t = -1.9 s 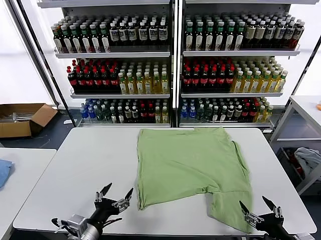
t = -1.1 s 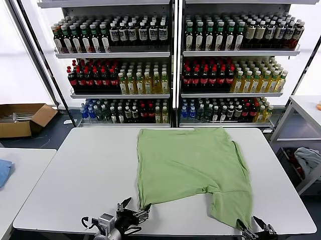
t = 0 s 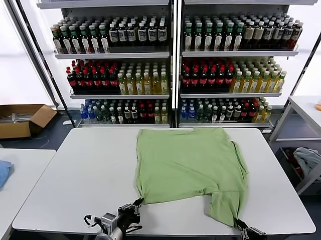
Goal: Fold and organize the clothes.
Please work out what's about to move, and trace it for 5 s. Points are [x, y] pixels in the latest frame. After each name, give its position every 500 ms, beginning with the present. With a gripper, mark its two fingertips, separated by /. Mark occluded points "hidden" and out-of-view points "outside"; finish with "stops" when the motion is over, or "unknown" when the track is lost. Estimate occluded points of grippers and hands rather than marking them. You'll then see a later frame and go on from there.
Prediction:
green polo shirt: [193, 169] [187, 169] [178, 171] [173, 171] [171, 165] [171, 159] [171, 158] [171, 158] [171, 159] [168, 168] [164, 180]
robot's left gripper: [140, 203]/[141, 203] [127, 195]/[128, 196] [108, 193]/[109, 194] [106, 189]/[107, 190] [111, 170]/[112, 170] [115, 156]/[116, 156] [106, 158]/[115, 158] [108, 172]/[121, 172] [115, 177]/[118, 177] [110, 188]/[111, 188] [101, 209]/[102, 209]
robot's right gripper: [232, 217]/[231, 218] [223, 210]/[221, 211] [220, 211]/[219, 211] [212, 199]/[211, 200] [216, 172]/[214, 172] [213, 158]/[211, 158] [221, 162]/[210, 163] [226, 181]/[213, 182] [222, 183]/[219, 183] [222, 188]/[221, 189] [221, 207]/[219, 207]

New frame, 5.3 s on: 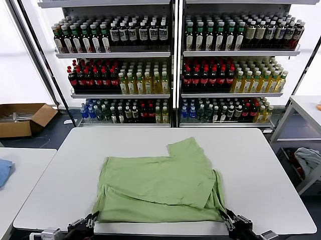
green polo shirt: [162, 187] [162, 187] [162, 187] [162, 187] [162, 187] [161, 187] [161, 187] [159, 187] [158, 187] [161, 199] [162, 199]
robot's left gripper: [96, 212]/[98, 212] [81, 194]/[96, 194] [88, 168]/[106, 171] [93, 156]/[109, 159] [100, 156]/[116, 159] [107, 160]/[115, 161] [111, 158]/[112, 158] [108, 148]/[109, 149] [101, 156]/[103, 157] [94, 184]/[97, 185] [78, 189]/[94, 192]
robot's right gripper: [225, 205]/[218, 207] [228, 174]/[212, 179] [214, 146]/[199, 150] [204, 137]/[191, 141] [199, 140]/[187, 144] [193, 142]/[188, 144] [188, 139]/[187, 139] [192, 137]/[191, 137] [203, 156]/[202, 156] [216, 180]/[212, 180] [246, 177]/[230, 179]

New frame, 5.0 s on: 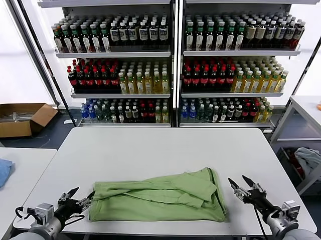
green polo shirt: [162, 199] [162, 199] [164, 199] [152, 196] [120, 191] [88, 185] [90, 186] [99, 189] [105, 190] stops
robot's left gripper: [78, 189]/[94, 192] [82, 194]/[102, 193] [96, 201]/[108, 200] [100, 199]/[101, 199] [53, 177]/[55, 176] [30, 152]/[31, 152] [75, 155]/[76, 155] [115, 176]/[116, 176] [125, 180]/[138, 181] [88, 171]/[108, 172] [71, 179]/[90, 178]
robot's right gripper: [246, 177]/[230, 179] [254, 176]/[235, 179] [256, 174]/[237, 176] [255, 172]/[236, 174] [251, 169]/[232, 172] [249, 170]/[230, 173] [244, 170]/[226, 173] [243, 170]/[225, 173] [241, 169]/[223, 172] [241, 171]/[222, 174] [240, 172]/[221, 175]

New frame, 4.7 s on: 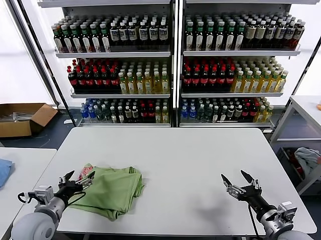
green polo shirt: [105, 190] [106, 190] [107, 190] [100, 189] [51, 180] [60, 178] [87, 179] [108, 181] [126, 184] [136, 186] [134, 186]
robot's left gripper: [75, 172]/[95, 172] [72, 182]/[90, 180] [79, 184]/[88, 182] [78, 180]/[79, 180] [28, 163]/[29, 163] [19, 151]/[20, 151] [93, 166]/[94, 166] [143, 169]/[144, 169] [149, 167]/[157, 167] [111, 159]/[130, 158] [95, 157]/[115, 156]
robot's right gripper: [240, 172]/[222, 175] [239, 172]/[221, 175] [239, 171]/[220, 174] [241, 170]/[222, 173] [239, 169]/[221, 172] [243, 167]/[224, 170] [242, 167]/[223, 170] [238, 168]/[219, 172] [224, 171]/[206, 174] [185, 180]/[169, 185] [159, 191]/[149, 196]

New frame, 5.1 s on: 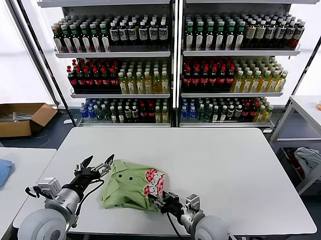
green polo shirt: [133, 185] [149, 187] [169, 186] stops
robot's left gripper: [94, 157]/[114, 156] [91, 159]/[110, 157] [92, 163]/[112, 160] [95, 167]/[115, 164] [94, 170]/[114, 167] [97, 171]/[117, 168] [98, 172]/[118, 169] [98, 173]/[117, 170] [93, 169]/[113, 166] [89, 166]/[110, 165] [85, 163]/[106, 165]
robot's right gripper: [157, 192]/[149, 196] [172, 188]/[171, 189] [202, 180]/[196, 185] [207, 169]/[191, 179] [181, 171]/[164, 180] [175, 182]/[159, 194] [179, 169]/[161, 179] [185, 173]/[168, 179] [210, 154]/[191, 158] [240, 164]/[219, 167] [246, 172]/[224, 176]

